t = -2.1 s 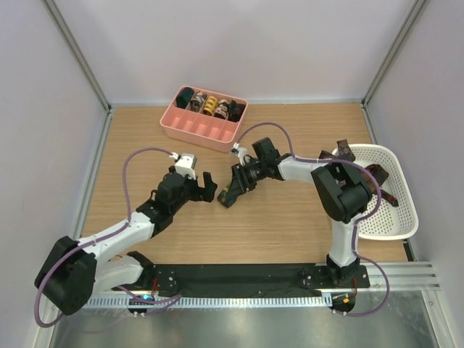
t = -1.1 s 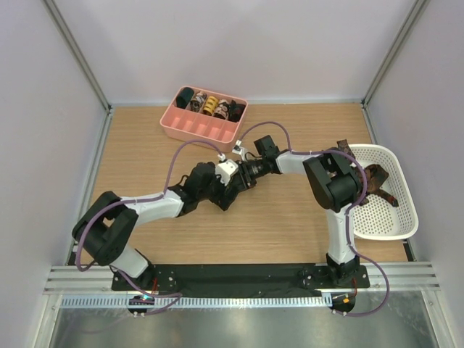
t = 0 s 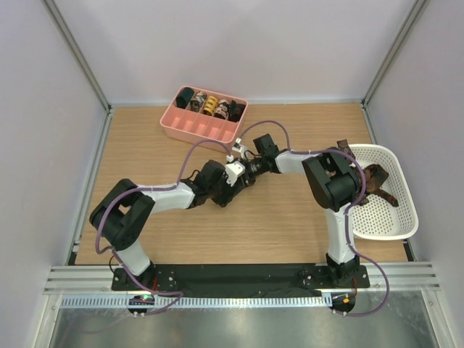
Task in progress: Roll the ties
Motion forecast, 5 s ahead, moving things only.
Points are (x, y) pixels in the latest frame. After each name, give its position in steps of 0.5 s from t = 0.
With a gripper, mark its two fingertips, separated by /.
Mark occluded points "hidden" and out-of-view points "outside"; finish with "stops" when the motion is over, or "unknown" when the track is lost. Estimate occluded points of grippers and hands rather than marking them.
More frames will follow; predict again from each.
dark blue and yellow floral tie: hidden hidden (246, 183) (249, 181) (251, 179) (252, 178) (252, 178) (253, 180) (254, 183) stops
robot's left gripper: (224, 192)/(232, 199) (226, 192)/(233, 198) (232, 189)/(239, 194) (234, 188)/(241, 193) (237, 187)/(244, 193) (237, 187)/(245, 192) (238, 188)/(245, 193) (237, 193)/(244, 198) (236, 196)/(243, 201) stops
robot's right gripper: (226, 192)/(229, 192) (228, 190)/(232, 190) (234, 184)/(240, 186) (243, 172)/(248, 175) (267, 163)/(271, 165) (257, 191)/(264, 187) (228, 216)/(234, 207) (227, 207)/(231, 194) (230, 204)/(232, 188) (232, 202)/(235, 188) (236, 198)/(238, 189)

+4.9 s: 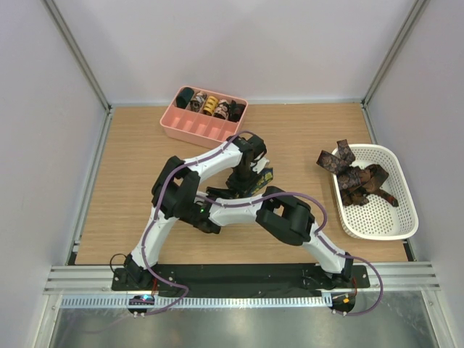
dark blue and yellow floral tie: (256, 183) (257, 182) (259, 182) (259, 183) (259, 184) (260, 184) hidden (252, 194) (255, 194) (260, 193) (263, 193)
robot's left gripper: (235, 198)/(242, 203) (234, 196)/(244, 203) (230, 193)/(246, 205) (237, 179)/(254, 193) (238, 154)/(256, 170) (203, 139)/(230, 147) (181, 144)/(208, 142) (207, 165)/(230, 174) (229, 174)/(246, 192) (244, 181)/(254, 201) (249, 182)/(257, 202)
robot's right gripper: (236, 198)/(238, 189) (237, 198)/(239, 190) (238, 198)/(241, 190) (238, 200)/(241, 191) (238, 201)/(242, 193) (239, 199)/(246, 192) (238, 197)/(246, 192) (239, 194)/(245, 192) (245, 191)/(250, 191) (249, 190)/(253, 192) (250, 190)/(253, 192)

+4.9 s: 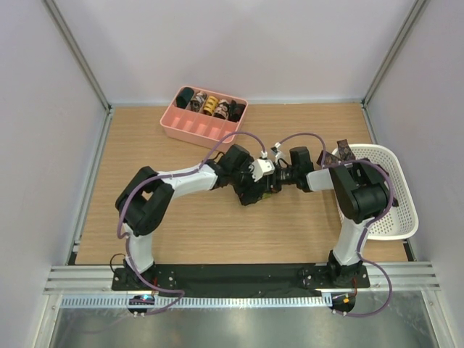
robot's left gripper: (248, 181)/(257, 202) (251, 183)/(258, 202) (254, 190)/(258, 200) stops
robot's right gripper: (249, 190)/(253, 192) (250, 190)/(253, 192) (251, 190)/(255, 192) (253, 190)/(258, 192) (255, 187)/(264, 190) (260, 184)/(270, 188) (270, 176)/(277, 181) (277, 190)/(286, 191) (252, 218)/(263, 211) (223, 226)/(233, 206) (236, 208)/(242, 190)

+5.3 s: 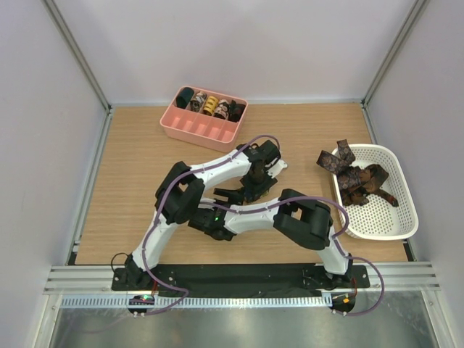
dark blue and yellow floral tie: (256, 192) (256, 192) hidden hidden hidden hidden hidden (253, 189) hidden (269, 174) (269, 166)
robot's left gripper: (250, 193)/(256, 201) (247, 195)/(253, 202) (245, 198)/(252, 204) (245, 198)/(251, 205) (245, 198)/(251, 204) (244, 196)/(253, 204) (241, 192)/(253, 204) (250, 178)/(264, 192) (226, 137)/(246, 145) (167, 119)/(191, 114) (160, 104)/(182, 100)
robot's right gripper: (239, 207)/(243, 190) (240, 203)/(243, 187) (244, 202)/(245, 188) (246, 201)/(247, 190) (247, 200)/(248, 191) (248, 199)/(249, 190) (251, 198)/(252, 189) (250, 200)/(252, 191) (252, 199)/(255, 190) (259, 179)/(268, 172) (266, 166)/(276, 161)

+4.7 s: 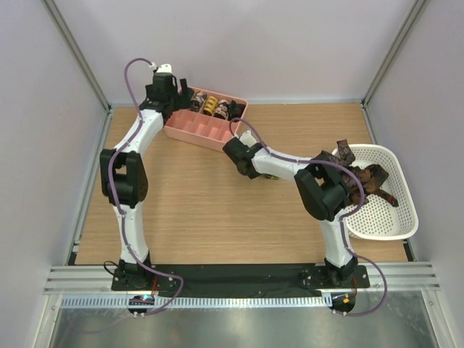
dark blue and yellow floral tie: (269, 174) (268, 157) (266, 147) (264, 137) (268, 140) (270, 145) (262, 146) (263, 142) (268, 135) (270, 137) (267, 145)
pink divided organizer tray: (204, 119) (204, 119) (210, 124) (217, 130) (224, 137) (226, 140) stops
robot's left gripper: (163, 105)/(186, 101) (155, 117)/(171, 113) (175, 129)/(176, 128) (179, 137)/(180, 137) (188, 149)/(190, 149) (190, 152)/(191, 151) (189, 151)/(190, 151) (191, 152)/(192, 152) (191, 152)/(192, 152) (187, 146)/(200, 145) (182, 133)/(197, 132)
robot's right gripper: (265, 170)/(275, 164) (262, 152)/(273, 148) (252, 133)/(264, 130) (259, 128)/(271, 124) (260, 132)/(272, 128) (261, 139)/(273, 136) (257, 139)/(269, 135) (248, 145)/(260, 142) (259, 124)/(272, 121) (266, 133)/(279, 129) (262, 137)/(274, 133)

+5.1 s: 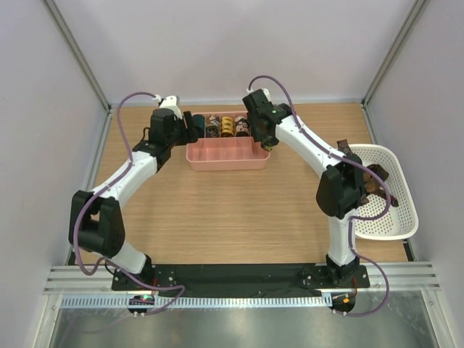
dark blue and yellow floral tie: (267, 146) (263, 147) (260, 153) stops
robot's left gripper: (182, 132)/(197, 131) (183, 129)/(199, 127) (185, 131)/(200, 129) (188, 131)/(204, 130) (200, 137)/(215, 137) (204, 141)/(220, 142) (204, 140)/(219, 142) (207, 143)/(223, 145) (209, 154)/(230, 158) (201, 150)/(216, 145) (246, 171)/(246, 171)
robot's right gripper: (262, 138)/(274, 134) (257, 141)/(269, 138) (253, 151)/(265, 148) stops

